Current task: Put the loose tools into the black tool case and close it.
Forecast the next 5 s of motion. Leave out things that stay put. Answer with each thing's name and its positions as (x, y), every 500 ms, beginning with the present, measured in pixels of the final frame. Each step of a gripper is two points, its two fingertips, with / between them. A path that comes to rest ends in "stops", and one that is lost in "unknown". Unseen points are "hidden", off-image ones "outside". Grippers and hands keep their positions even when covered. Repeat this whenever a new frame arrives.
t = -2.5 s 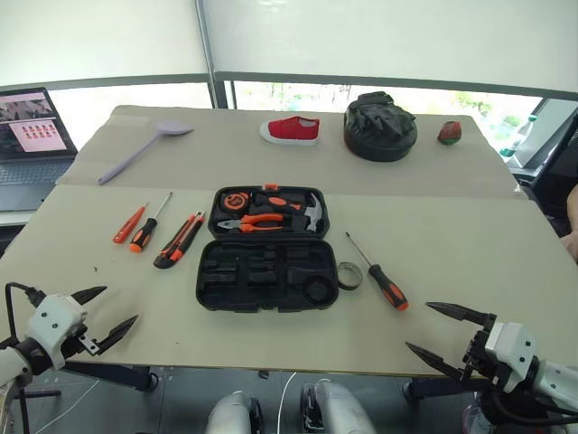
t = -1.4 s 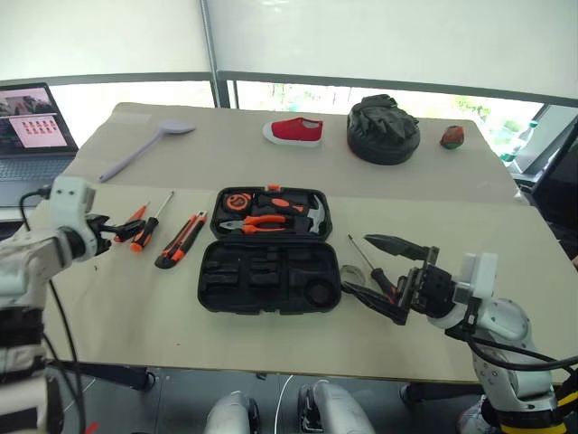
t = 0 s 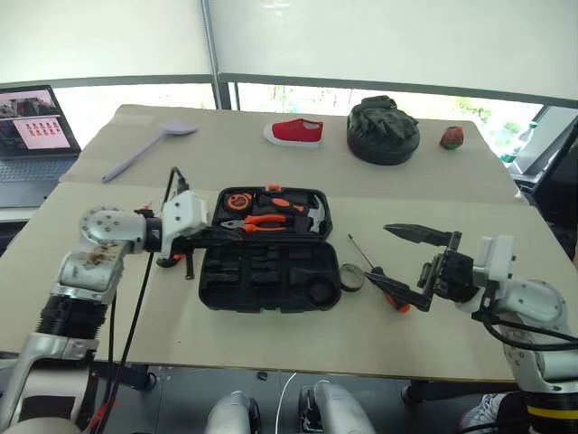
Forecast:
black tool case: (271, 250) (266, 250) (280, 250) (273, 250) (276, 250) (276, 250) (276, 250) (277, 249) (277, 249) (280, 250) (285, 252)
black and orange screwdriver: (152, 223) (147, 226) (165, 219) (155, 222) (159, 219) (236, 237) (258, 247) (263, 248) (265, 250) (269, 253) (275, 255)
black and orange screwdriver: (380, 275) (377, 274) (389, 278) (383, 276) (387, 277) (387, 277) (386, 276) (388, 276) (388, 277) (390, 278) (395, 280)
orange voltage tester pen: (133, 222) (127, 225) (146, 217) (136, 221) (142, 218) (143, 218) (141, 218) (142, 218) (142, 218) (148, 220) (154, 221)
orange and black utility knife: (182, 239) (177, 241) (194, 236) (185, 238) (190, 236) (191, 236) (190, 236) (191, 235) (191, 235) (196, 237) (202, 238)
black tape roll: (351, 278) (348, 277) (359, 279) (354, 278) (357, 279) (357, 279) (356, 278) (358, 278) (359, 278) (361, 279) (366, 282)
left gripper: (237, 232)/(243, 239) (140, 206)/(165, 219) (80, 253)/(120, 258) (135, 228)/(167, 231) (149, 227)/(166, 231) (217, 236)/(217, 253) (240, 243)/(237, 256) (249, 245)/(245, 255) (255, 243)/(253, 251) (265, 247)/(262, 253) (275, 250)/(273, 257)
right gripper: (383, 227)/(363, 273) (379, 241)/(359, 285) (371, 232)/(351, 277) (364, 231)/(345, 275) (364, 234)/(344, 277) (378, 236)/(357, 279) (380, 238)/(359, 282) (379, 239)/(357, 282) (377, 240)/(355, 282) (380, 245)/(356, 285) (391, 249)/(364, 284)

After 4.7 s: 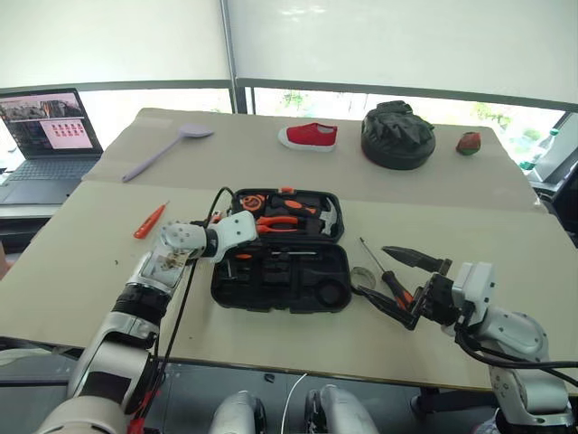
black and orange screwdriver: (391, 279) (391, 279) (387, 276) (395, 278) (411, 262) (359, 247) (295, 251) (298, 257) (297, 260) stops
left gripper: (269, 249)/(266, 255) (251, 249)/(252, 270) (224, 257)/(227, 299) (240, 260)/(241, 305) (250, 251)/(254, 296) (234, 250)/(244, 291) (215, 260)/(229, 299) (217, 259)/(232, 298) (218, 250)/(235, 289) (221, 249)/(238, 285) (220, 256)/(238, 292)
right gripper: (381, 248)/(356, 287) (430, 277)/(398, 304) (472, 306)/(435, 323) (431, 285)/(408, 311) (431, 273)/(416, 291) (385, 254)/(377, 266) (323, 245)/(320, 257) (322, 252)/(318, 264) (312, 242)/(307, 263) (289, 242)/(291, 263) (284, 250)/(285, 264)

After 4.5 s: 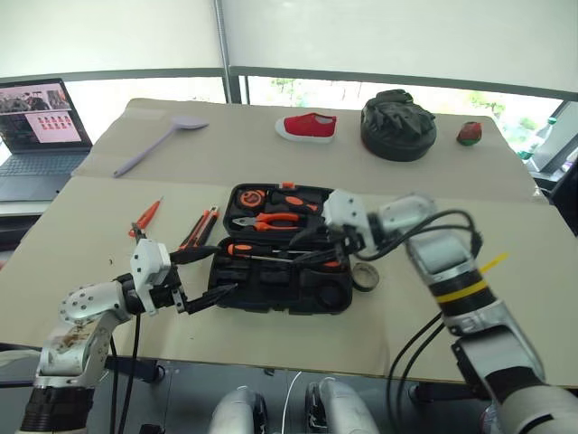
black tool case: (281, 250) (280, 250) (280, 251) (283, 252) (288, 252) stops
black and orange screwdriver: (294, 261) (294, 262) (294, 263) (299, 265) (304, 264) (304, 265) (306, 264) stops
orange voltage tester pen: (145, 218) (145, 220) (145, 221) (145, 221) (154, 217) (153, 217) (155, 216) (174, 211) (227, 241) (259, 265) (261, 266)
orange and black utility knife: (196, 234) (195, 236) (195, 237) (197, 238) (204, 235) (202, 235) (204, 234) stops
left gripper: (221, 249)/(238, 285) (220, 256)/(238, 292) (201, 263)/(223, 297) (115, 269)/(150, 292) (70, 275)/(110, 277) (118, 221)/(151, 223) (147, 217)/(170, 220) (168, 211)/(178, 217) (219, 236)/(220, 249) (250, 259)/(246, 273) (252, 259)/(249, 273)
right gripper: (289, 242)/(291, 263) (284, 250)/(285, 264) (289, 251)/(287, 261) (331, 222)/(319, 249) (354, 221)/(335, 263) (336, 209)/(317, 257) (336, 213)/(316, 259) (345, 218)/(323, 262) (355, 227)/(337, 271) (352, 235)/(336, 280) (349, 236)/(332, 280)

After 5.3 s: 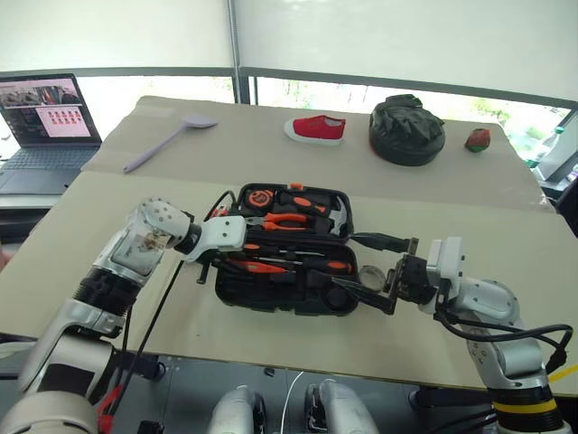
orange and black utility knife: (204, 233) (204, 233) (205, 232) (208, 232) (208, 232) (208, 232) (203, 234) (212, 231) (206, 232) (208, 231) (215, 222)
left gripper: (249, 259)/(247, 273) (253, 238)/(247, 260) (265, 259)/(260, 267) (266, 265)/(263, 272) (268, 262)/(265, 270) (271, 260)/(268, 267) (187, 234)/(203, 253) (103, 264)/(136, 276) (172, 221)/(202, 230) (206, 224)/(224, 230) (219, 212)/(227, 231)
right gripper: (349, 236)/(331, 279) (341, 237)/(325, 280) (341, 235)/(325, 278) (342, 236)/(326, 278) (342, 236)/(326, 279) (341, 237)/(325, 279) (367, 243)/(350, 284) (372, 247)/(356, 289) (359, 233)/(342, 277) (352, 230)/(335, 273) (359, 237)/(343, 282)

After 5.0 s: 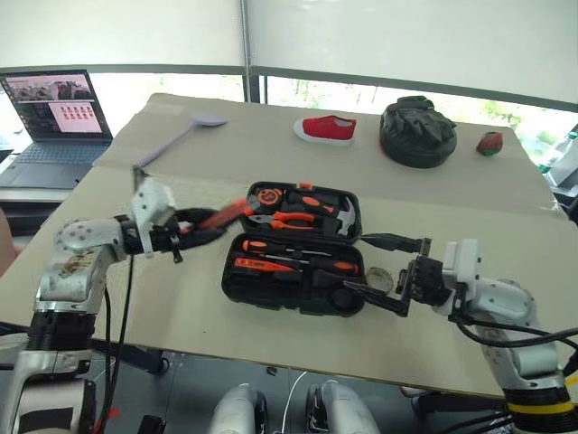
orange voltage tester pen: (266, 265) (268, 268) (271, 272) stops
orange and black utility knife: (215, 222) (242, 250) (269, 278) (284, 297) stops
black tape roll: (378, 281) (380, 282) (381, 282) (381, 282) (380, 281) (382, 282) (384, 284) (383, 283) (389, 281) (402, 285) (353, 286)
left gripper: (219, 212)/(227, 231) (241, 239)/(243, 258) (263, 267)/(260, 285) (282, 281)/(277, 299) (285, 288)/(282, 295) (286, 280)/(284, 291) (272, 248)/(273, 280) (253, 249)/(258, 293) (260, 255)/(262, 304) (263, 256)/(264, 306) (270, 259)/(269, 308)
right gripper: (359, 237)/(343, 282) (361, 243)/(345, 289) (362, 249)/(347, 295) (362, 252)/(347, 298) (360, 250)/(345, 295) (372, 256)/(355, 297) (420, 269)/(398, 304) (399, 267)/(392, 311) (392, 279)/(388, 316) (394, 295)/(392, 301) (346, 299)/(344, 307)

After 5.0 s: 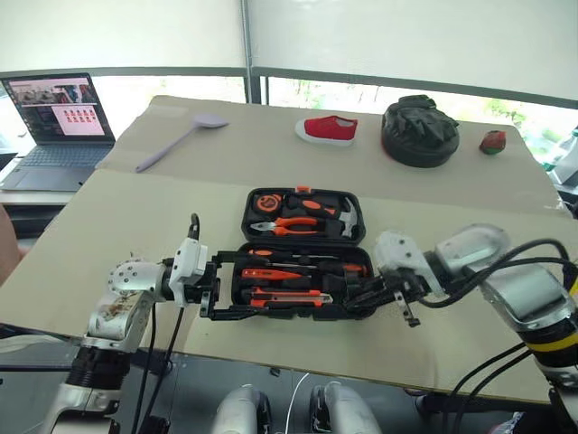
black tool case: (303, 255) (304, 255) (304, 256) (304, 256) (300, 259) (298, 272) (301, 276) (300, 275) (298, 255) (297, 276) (299, 292)
black and orange screwdriver: (292, 255) (293, 255) (293, 256) (293, 256) (288, 259) (287, 271) (288, 275) (288, 274) (287, 262) (286, 266) (290, 275)
black and orange screwdriver: (321, 268) (322, 268) (322, 269) (322, 269) (318, 272) (316, 286) (319, 291) (318, 290) (316, 276) (313, 277) (317, 289)
orange voltage tester pen: (274, 274) (275, 274) (275, 276) (274, 276) (269, 278) (266, 290) (268, 294) (268, 294) (267, 279) (265, 281) (268, 292)
orange and black utility knife: (287, 297) (288, 297) (287, 299) (286, 299) (282, 302) (278, 317) (279, 322) (279, 321) (277, 303) (274, 304) (277, 313)
black tape roll: (353, 286) (358, 293) (357, 299) (356, 299) (351, 305) (350, 323) (352, 330) (352, 328) (349, 307) (346, 309) (349, 320)
left gripper: (270, 259)/(269, 308) (270, 259)/(270, 307) (261, 254)/(264, 302) (218, 235)/(220, 239) (242, 245)/(242, 253) (222, 252)/(228, 259) (242, 226)/(243, 234) (253, 223)/(253, 231) (241, 211)/(244, 218) (225, 247)/(227, 256) (206, 254)/(213, 266)
right gripper: (346, 299)/(344, 307) (351, 303)/(354, 311) (360, 295)/(375, 339) (383, 236)/(378, 246) (358, 253)/(359, 259) (382, 258)/(378, 264) (363, 230)/(362, 235) (359, 236)/(360, 242) (362, 227)/(362, 234) (372, 257)/(371, 268) (401, 286)/(396, 298)

